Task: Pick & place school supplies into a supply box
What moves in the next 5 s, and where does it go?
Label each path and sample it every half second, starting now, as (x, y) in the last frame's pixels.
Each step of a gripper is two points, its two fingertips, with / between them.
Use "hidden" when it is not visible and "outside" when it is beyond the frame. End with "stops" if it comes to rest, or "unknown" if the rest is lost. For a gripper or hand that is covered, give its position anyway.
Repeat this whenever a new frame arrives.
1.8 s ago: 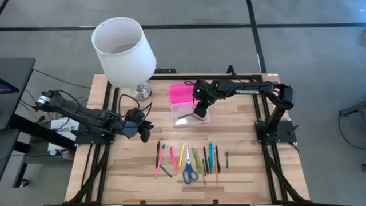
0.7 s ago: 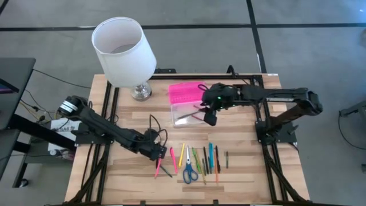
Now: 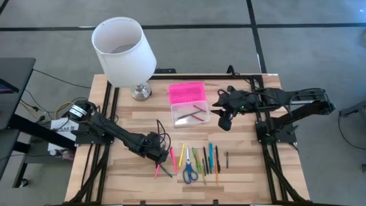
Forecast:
black pen: (158, 154) (158, 154) (156, 154) (153, 154) (151, 154) (153, 150) (155, 145) (162, 135) (176, 118) (186, 108) (187, 110)
robot's left gripper: (155, 150)/(159, 152) (156, 151)/(160, 153) (150, 150)/(154, 152) (149, 151)/(153, 153) (150, 152)/(152, 153) (151, 148)/(152, 148) (153, 142)/(153, 142) (167, 131)/(167, 132) (184, 109)/(184, 110) (189, 109)/(190, 110) (187, 106)/(188, 109)
robot's right gripper: (211, 112)/(212, 107) (214, 113)/(215, 108) (214, 117)/(215, 112) (216, 118)/(217, 113) (216, 119)/(217, 114) (216, 119)/(217, 114) (216, 119)/(217, 114) (216, 119)/(217, 114) (213, 122)/(214, 117) (213, 127)/(215, 123) (215, 130)/(218, 127)

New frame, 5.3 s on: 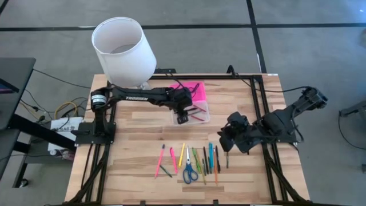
robot's left gripper: (187, 107)/(188, 113) (185, 111)/(185, 118) (181, 110)/(180, 117) (177, 113)/(176, 120) (177, 113)/(175, 120) (177, 111)/(175, 119) (177, 109)/(176, 116) (176, 104)/(175, 111) (173, 97)/(173, 105) (172, 94)/(172, 101) (171, 91)/(171, 98)
robot's right gripper: (218, 133)/(221, 130) (222, 150)/(226, 148) (224, 160)/(229, 159) (224, 162)/(229, 162) (224, 162)/(229, 161) (225, 162)/(228, 162) (226, 162)/(226, 162) stops

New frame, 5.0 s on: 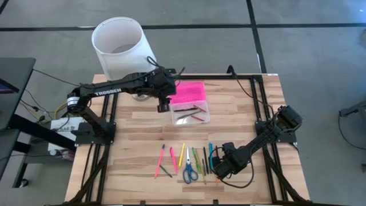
robot's left gripper: (171, 91)/(171, 98) (169, 88)/(170, 95) (166, 84)/(168, 91) (163, 87)/(165, 94) (170, 97)/(173, 103) (174, 103)/(178, 109) (174, 104)/(178, 110) (170, 117)/(174, 123) (158, 139)/(163, 144) (157, 145)/(162, 149) (159, 147)/(164, 151)
robot's right gripper: (229, 161)/(229, 161) (231, 160)/(231, 160) (225, 147)/(225, 147) (217, 120)/(217, 120) (205, 105)/(205, 105) (200, 114)/(201, 113) (199, 116)/(200, 112) (199, 115)/(200, 110) (211, 122)/(213, 118) (219, 128)/(221, 124) (223, 132)/(225, 127)

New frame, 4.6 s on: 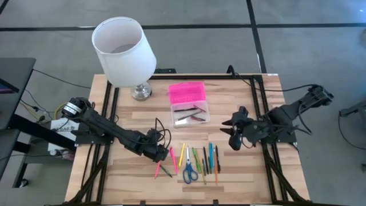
robot's left gripper: (157, 145)/(162, 149) (160, 148)/(166, 152) (160, 153)/(165, 157) (161, 153)/(166, 157) (161, 153)/(166, 157) (162, 152)/(166, 156) (163, 151)/(166, 156) (160, 152)/(165, 156) (156, 149)/(160, 153) (161, 152)/(165, 155) (159, 153)/(162, 157)
robot's right gripper: (220, 129)/(222, 124) (224, 133)/(225, 128) (227, 136)/(228, 131) (228, 138)/(230, 133) (228, 138)/(230, 133) (225, 137)/(227, 133) (216, 137)/(219, 133) (215, 139)/(218, 134) stops

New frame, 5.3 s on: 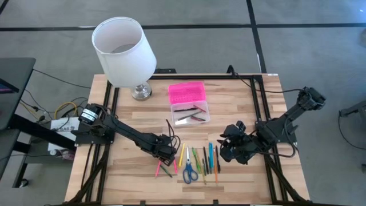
pink mechanical pencil: (160, 161) (158, 161) (157, 160) (158, 156) (158, 150) (158, 149) (158, 147) (161, 142) (174, 129) (188, 110) (189, 113)
robot's left gripper: (157, 155)/(160, 158) (156, 155)/(159, 157) (158, 155)/(159, 157) (160, 151)/(160, 153) (161, 146)/(162, 147) (162, 147)/(162, 149) (163, 146)/(163, 146) (165, 139)/(165, 139) (179, 127)/(179, 127) (192, 103)/(192, 103) (195, 107)/(195, 107)
robot's right gripper: (218, 141)/(220, 136) (218, 143)/(221, 139) (219, 145)/(222, 141) (219, 145)/(221, 141) (218, 146)/(221, 142) (218, 147)/(220, 143) (219, 150)/(221, 145) stops

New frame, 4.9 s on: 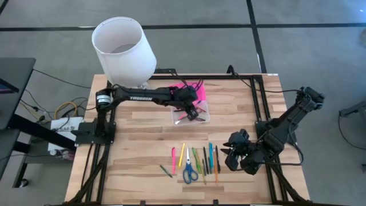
robot's left gripper: (194, 106)/(194, 106) (193, 105)/(195, 109) (198, 110)/(200, 116) (191, 133)/(192, 139) (180, 136)/(181, 142) (176, 135)/(177, 141) (175, 135)/(176, 142) (175, 135)/(176, 141) (175, 135)/(176, 141) (173, 133)/(174, 139) (173, 131)/(174, 138)
robot's right gripper: (221, 149)/(223, 145) (223, 151)/(225, 147) (224, 153)/(227, 151) (221, 160)/(225, 158) (219, 162)/(223, 159) (215, 161)/(219, 159) (217, 160)/(220, 158) (217, 160)/(220, 158) (217, 160)/(220, 159) (219, 164)/(222, 163) (225, 167)/(227, 165)

